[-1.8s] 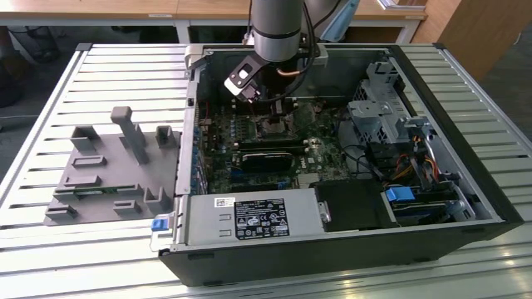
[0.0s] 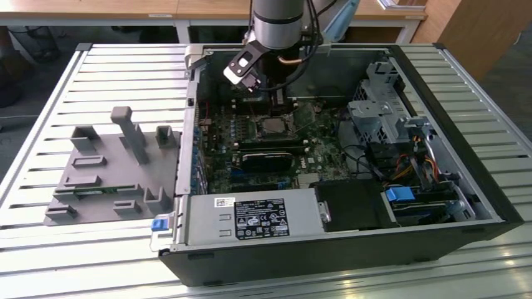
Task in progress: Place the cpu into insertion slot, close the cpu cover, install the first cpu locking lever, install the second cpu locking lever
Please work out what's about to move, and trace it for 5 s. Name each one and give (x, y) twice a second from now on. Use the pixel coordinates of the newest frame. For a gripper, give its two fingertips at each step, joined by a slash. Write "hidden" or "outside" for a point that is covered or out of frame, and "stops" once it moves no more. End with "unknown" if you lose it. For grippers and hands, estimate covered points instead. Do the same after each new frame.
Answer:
gripper: (275, 120)/(275, 120) (276, 116)/(276, 116) (276, 112)/(276, 112) (276, 109)/(276, 109) (276, 110)/(276, 110) (278, 112)/(278, 112) (285, 112)/(285, 112) (290, 111)/(290, 111) (293, 111)/(293, 111) (296, 112)/(296, 111) (299, 112)/(299, 111)

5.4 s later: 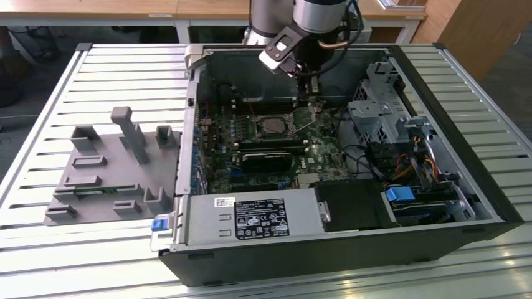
gripper: (302, 112)/(302, 112) (305, 112)/(305, 112) (306, 113)/(306, 113) (307, 113)/(307, 113) (310, 113)/(310, 113) (312, 113)/(312, 113) (314, 113)/(314, 113) (316, 113)/(316, 113) stops

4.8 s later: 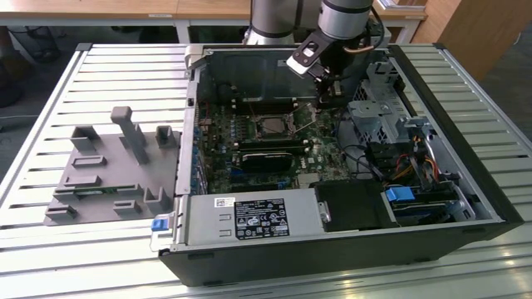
metal cpu locking lever: (305, 126) (305, 126) (305, 126) (305, 126) (305, 126) (305, 126) (304, 125) (303, 123) (300, 122) (297, 121) (296, 120)
gripper: (320, 113)/(320, 113) (321, 113)/(321, 113) (322, 114)/(322, 113) (323, 114)/(322, 114) (322, 116)/(322, 115) (322, 116)/(322, 116) (319, 116)/(319, 116) (314, 116)/(314, 116) (309, 117)/(309, 117) (302, 117)/(302, 117) (298, 117)/(298, 117)

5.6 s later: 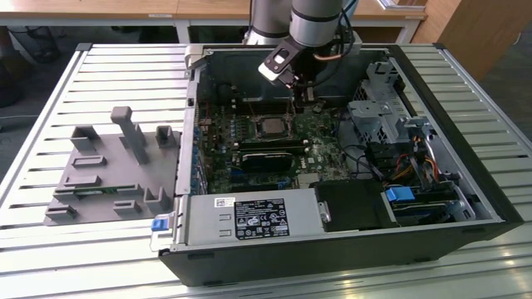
metal cpu locking lever: (293, 120) (293, 120) (292, 120) (291, 120) (289, 121) (288, 121) (286, 122) (285, 124) (284, 126) (283, 129) (281, 131)
gripper: (298, 118)/(297, 117) (297, 118)/(297, 118) (296, 119)/(296, 119) (294, 121)/(294, 120) (290, 121)/(290, 121) (289, 122)/(289, 121) (287, 122)/(287, 121) (283, 122)/(283, 122) (281, 122)/(281, 122) stops

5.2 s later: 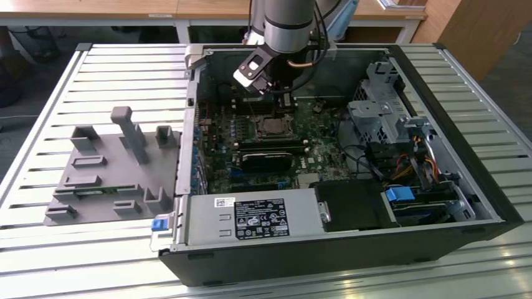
gripper: (279, 122)/(279, 122) (279, 121)/(279, 121) (279, 118)/(279, 118) (279, 115)/(279, 114) (279, 112)/(279, 112) (279, 111)/(279, 110) (279, 108)/(279, 108) (279, 107)/(279, 106) (279, 105)/(279, 105) stops

